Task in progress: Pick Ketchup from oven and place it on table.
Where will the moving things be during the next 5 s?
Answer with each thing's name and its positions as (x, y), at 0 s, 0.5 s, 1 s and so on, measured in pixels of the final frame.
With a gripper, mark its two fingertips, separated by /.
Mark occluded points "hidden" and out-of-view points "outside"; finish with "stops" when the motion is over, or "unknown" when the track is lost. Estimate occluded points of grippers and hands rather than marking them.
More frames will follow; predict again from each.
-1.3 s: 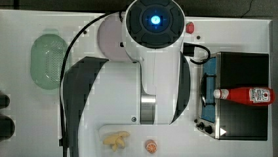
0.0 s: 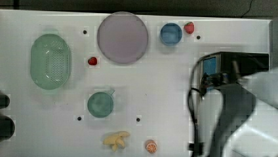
red ketchup bottle: hidden (246, 95) (246, 95) (245, 94) (236, 89) (204, 78) (175, 70) hidden (141, 83) (145, 85) hidden
gripper: (221, 112)/(213, 86) (255, 103)/(254, 76) (254, 107)/(254, 85) (252, 103)/(253, 81) (257, 99)/(258, 84) (224, 80)/(220, 63) (156, 62)/(146, 46) (133, 81)/(122, 70) (146, 94)/(138, 84) (155, 93)/(145, 79) (152, 75)/(139, 58)

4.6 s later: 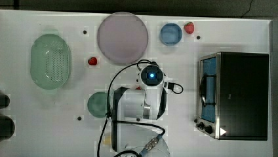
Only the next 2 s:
gripper: (155, 94)/(145, 80) (152, 75)/(139, 58) (155, 65)/(139, 44) (168, 75)/(150, 48) (173, 83)/(156, 57)

